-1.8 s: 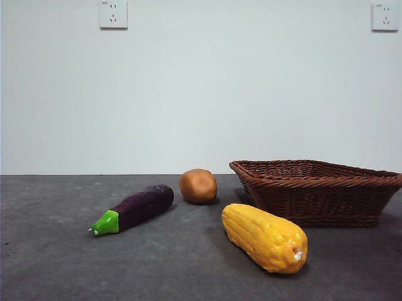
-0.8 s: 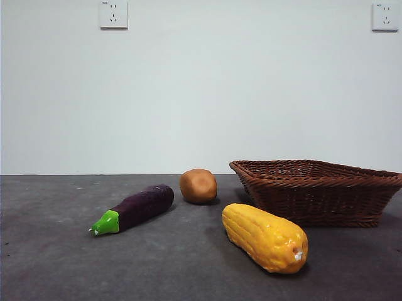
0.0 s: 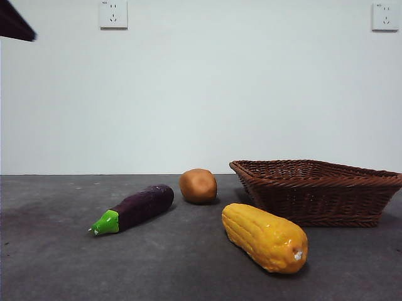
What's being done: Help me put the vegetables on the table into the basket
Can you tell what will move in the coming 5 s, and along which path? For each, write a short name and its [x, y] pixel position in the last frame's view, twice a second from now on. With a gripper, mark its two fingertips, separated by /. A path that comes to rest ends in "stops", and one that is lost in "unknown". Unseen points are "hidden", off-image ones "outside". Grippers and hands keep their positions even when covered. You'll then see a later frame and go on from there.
brown wicker basket: [317, 192] [317, 192] [317, 192] [317, 192] [316, 192] [334, 150] [351, 98] [353, 89] [351, 91] [351, 92] [343, 91]
yellow corn cob: [264, 238] [264, 238] [264, 238] [264, 238] [264, 238] [264, 238] [264, 238] [262, 238] [251, 240] [219, 171] [226, 65]
left gripper: [33, 40]/[36, 36] [73, 48]/[76, 43] [59, 78]/[64, 73] [57, 80]/[62, 75] [59, 80]/[64, 75] [83, 114]/[112, 96] [137, 158]/[203, 135] [193, 200]/[268, 185] [202, 236]/[270, 225] [207, 164]/[248, 165] [217, 64]/[252, 58]
right gripper: outside [397, 97]/[401, 116] [339, 134]/[397, 156] [323, 169]/[382, 178] [347, 177]/[355, 180] [366, 128]/[373, 128] [391, 71]/[399, 72] [394, 62]/[401, 63] [398, 63]/[401, 64] [399, 63]/[401, 65] [385, 63]/[390, 64]

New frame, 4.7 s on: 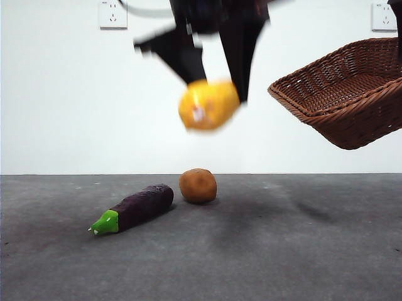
brown wicker basket: [352, 93] [334, 90] [328, 89] [349, 96] [370, 100] [368, 99] [364, 97] [364, 97] [350, 90] [324, 76] [318, 75]
yellow corn cob: [209, 105] [240, 32] [261, 76] [311, 110] [341, 113] [339, 112] [334, 110] [334, 110] [318, 100] [287, 86] [279, 86]
brown potato: [198, 186] [198, 186] [198, 186] [198, 186] [198, 186] [198, 186] [197, 168] [193, 118] [234, 55] [263, 37] [251, 73]
left gripper: [204, 100]/[243, 103] [228, 35]/[259, 20] [213, 69]/[259, 39] [174, 104]/[227, 77] [160, 159]/[209, 143] [166, 183]/[214, 171] [176, 175]/[222, 164] [176, 125]/[214, 115] [219, 66]/[257, 48] [247, 50]/[288, 28] [225, 64]/[278, 43]
right gripper: [401, 64]/[401, 65] [371, 62]/[379, 63] [360, 61]/[368, 63] [383, 64]/[390, 66] [401, 70]/[401, 71] [401, 69]/[401, 70] [401, 68]/[401, 69] [401, 68]/[401, 69] [393, 63]/[397, 64] [365, 53]/[374, 54] [354, 51]/[363, 53]

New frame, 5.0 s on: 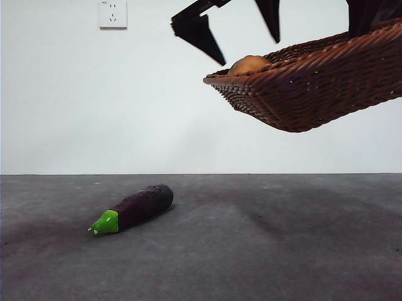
brown wicker basket: [318, 75] [333, 89] [344, 90] [344, 90] [344, 90] [344, 90] [344, 90] [326, 80] [295, 62] [292, 68] [301, 118]
yellow corn cob: [280, 86] [298, 105] [309, 105] [309, 106] [309, 106] [309, 106] [309, 106] [286, 95] [248, 77] [245, 84] [252, 131]
brown potato: [251, 75] [268, 90] [282, 90] [283, 90] [283, 90] [283, 90] [283, 91] [261, 82] [223, 64] [219, 70] [235, 116]
purple eggplant with green stem: [134, 209] [134, 209] [134, 209] [134, 209] [133, 209] [128, 209] [138, 157] [199, 55] [252, 9] hidden [286, 133]
left gripper: [224, 65]/[278, 43] [172, 65]/[224, 49] [123, 111]/[174, 105] [117, 174]/[168, 169] [117, 201]/[156, 200] [119, 206]/[146, 211] [132, 156]/[153, 164] [192, 60]/[212, 59] [244, 22]/[269, 10] [243, 36]/[285, 2] outside
right gripper: [354, 51]/[363, 53] [366, 60]/[374, 62] [378, 62]/[386, 63] [378, 62]/[386, 63] [378, 62]/[386, 63] [378, 62]/[386, 63] [378, 62]/[386, 63] [360, 54]/[369, 55] [329, 36]/[337, 37] [323, 38]/[332, 39] [328, 90]/[336, 92]

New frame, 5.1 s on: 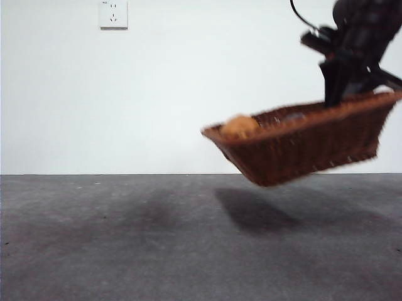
brown wicker basket: [304, 137] [314, 192] stops
yellow corn cob: [254, 147] [269, 188] [272, 189] stops
brown potato: [241, 133] [259, 175] [265, 176] stops
purple eggplant with green stem: [286, 133] [303, 185] [305, 188] stops
right gripper: [329, 110]/[337, 112] [337, 175]/[352, 177] [339, 155]/[384, 161] [352, 63]/[401, 69] outside outside outside outside outside outside outside

